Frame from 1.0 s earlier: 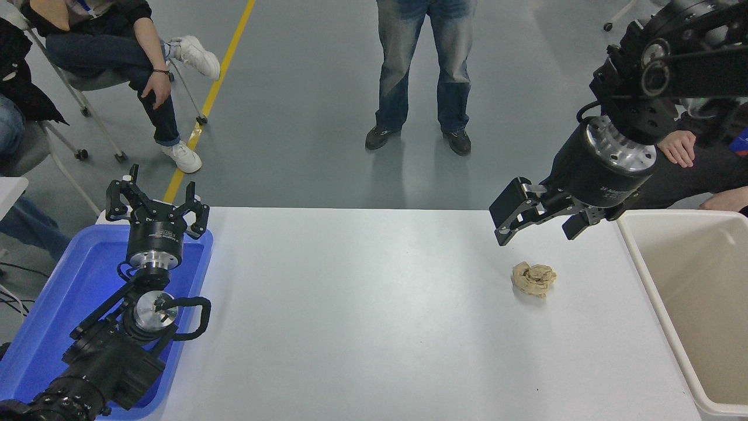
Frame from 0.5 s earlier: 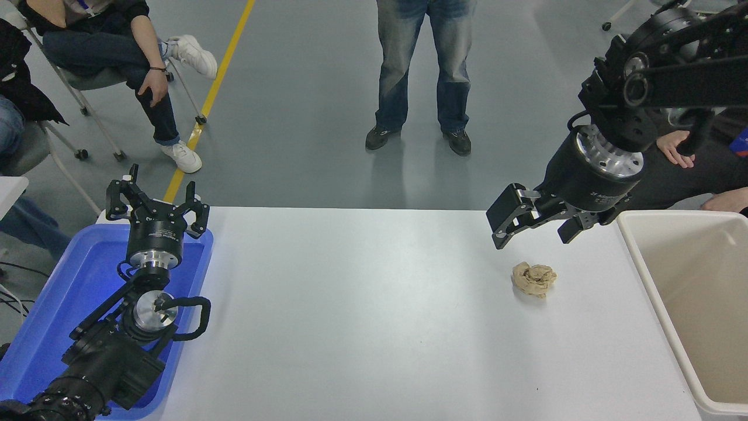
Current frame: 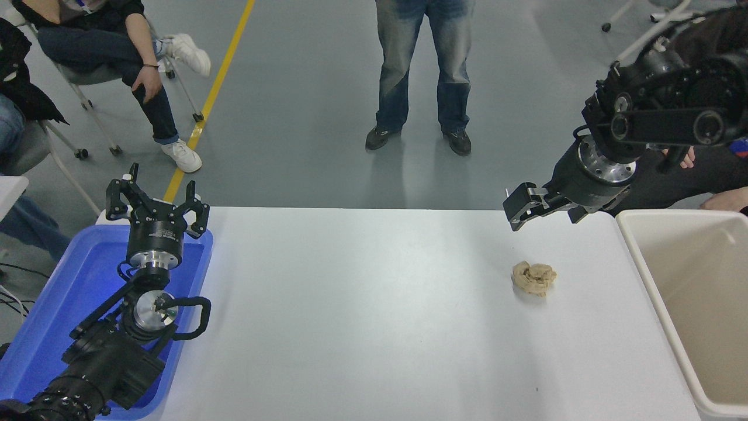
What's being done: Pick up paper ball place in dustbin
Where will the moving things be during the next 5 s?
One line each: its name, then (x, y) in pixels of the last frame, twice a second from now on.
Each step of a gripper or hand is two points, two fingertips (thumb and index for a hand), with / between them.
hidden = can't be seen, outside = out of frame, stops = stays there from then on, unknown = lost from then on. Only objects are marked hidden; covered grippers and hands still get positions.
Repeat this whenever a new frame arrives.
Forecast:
crumpled brown paper ball: (534, 280) (534, 280) (534, 280) (534, 280) (532, 280) (543, 265) (585, 207) (621, 158) (653, 150) (718, 166) hidden
robot's right gripper: (518, 225)/(572, 218) (527, 226)/(573, 220) (519, 254)/(562, 251) (517, 271)/(558, 270) (527, 279)/(537, 279) (540, 266)/(540, 266) (600, 192)/(600, 192) (634, 143)/(634, 143) (645, 143)/(645, 143) outside outside

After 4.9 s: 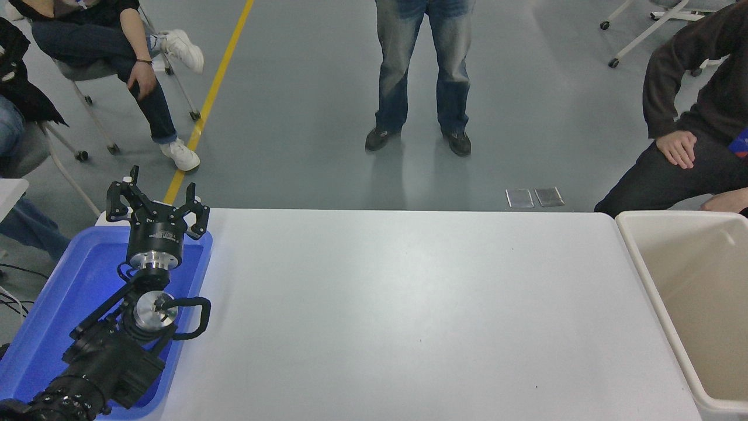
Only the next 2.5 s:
human hand on the left: (127, 88)/(139, 99) (134, 92)/(146, 104) (141, 96)/(154, 108) (142, 97)/(155, 108) (138, 93)/(150, 106) (132, 90)/(144, 103)
robot's right gripper: outside (691, 274)/(747, 286) (673, 277)/(725, 295) (618, 220)/(653, 246) (559, 132)/(571, 171) (522, 93)/(502, 141)

